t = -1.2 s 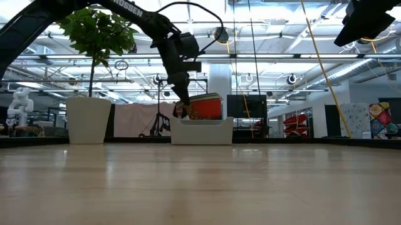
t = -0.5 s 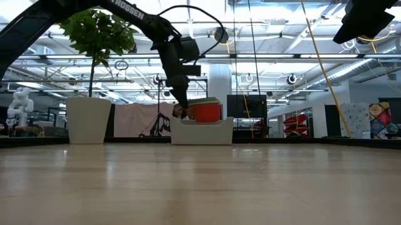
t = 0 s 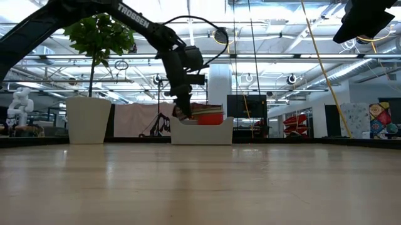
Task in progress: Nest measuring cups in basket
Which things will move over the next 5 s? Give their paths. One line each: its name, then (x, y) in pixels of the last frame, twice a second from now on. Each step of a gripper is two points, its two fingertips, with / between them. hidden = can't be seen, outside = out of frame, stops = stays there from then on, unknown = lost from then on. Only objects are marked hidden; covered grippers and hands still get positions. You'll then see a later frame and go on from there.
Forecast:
stack of colorful measuring cups: (207, 116) (207, 122) (206, 124) (205, 128) (205, 128) (206, 130) (205, 128) (205, 128) (204, 129) stops
robot's left gripper: (190, 116)/(190, 117) (189, 120)/(188, 121) (189, 122)/(188, 123) (188, 125)/(188, 126) (190, 126)/(189, 127) (188, 131)/(188, 132) (188, 127)/(188, 128) stops
robot's right gripper: (348, 20)/(338, 37) (348, 19)/(338, 37) (348, 16)/(338, 35) (351, 15)/(340, 34) (351, 15)/(340, 34) (352, 13)/(341, 33) (352, 16)/(341, 35) (354, 25)/(342, 43) stops

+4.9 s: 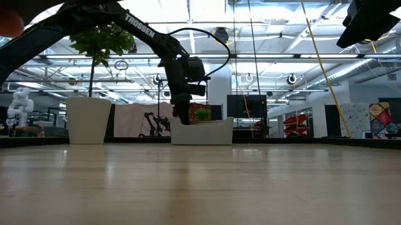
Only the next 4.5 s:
robot's left gripper: (188, 126)/(188, 127) (189, 113)/(188, 115) (181, 31)/(181, 26) (122, 11)/(118, 3) (94, 42)/(88, 32) (108, 70)/(104, 62) (109, 77)/(105, 71) (110, 84)/(107, 78) (104, 81)/(104, 80) (103, 84)/(103, 84)
robot's right gripper: (355, 24)/(342, 42) (353, 26)/(340, 43) outside outside/(332, 5) (341, 38)/(334, 48) (327, 34)/(322, 44) (320, 52)/(313, 63) (315, 61)/(310, 68) (313, 65)/(309, 72) (314, 68)/(314, 68)

